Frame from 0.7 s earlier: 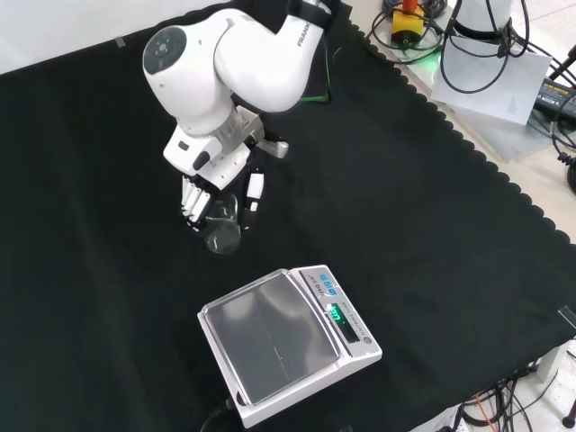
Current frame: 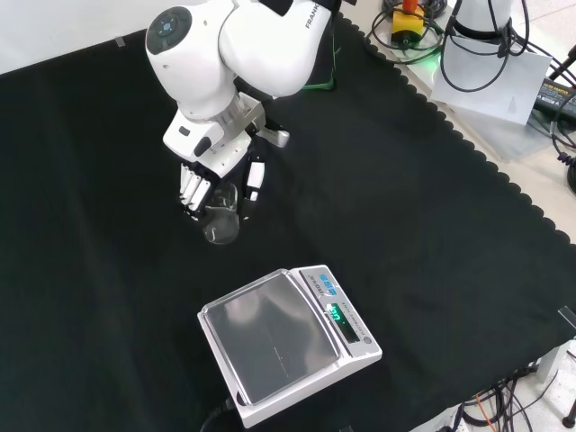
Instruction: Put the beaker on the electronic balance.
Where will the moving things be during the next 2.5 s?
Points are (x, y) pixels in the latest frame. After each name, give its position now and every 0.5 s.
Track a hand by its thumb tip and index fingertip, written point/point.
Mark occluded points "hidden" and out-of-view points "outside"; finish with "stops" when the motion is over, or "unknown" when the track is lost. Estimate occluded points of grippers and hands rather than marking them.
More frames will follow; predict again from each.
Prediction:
clear glass beaker: (220, 213) (241, 242) (261, 271) (272, 297) (272, 303) (272, 303)
five-fingered robot hand: (243, 217)/(204, 221) (266, 243)/(225, 253) (290, 269)/(245, 285) (302, 295)/(256, 315) (301, 306)/(244, 331) (301, 293)/(233, 327)

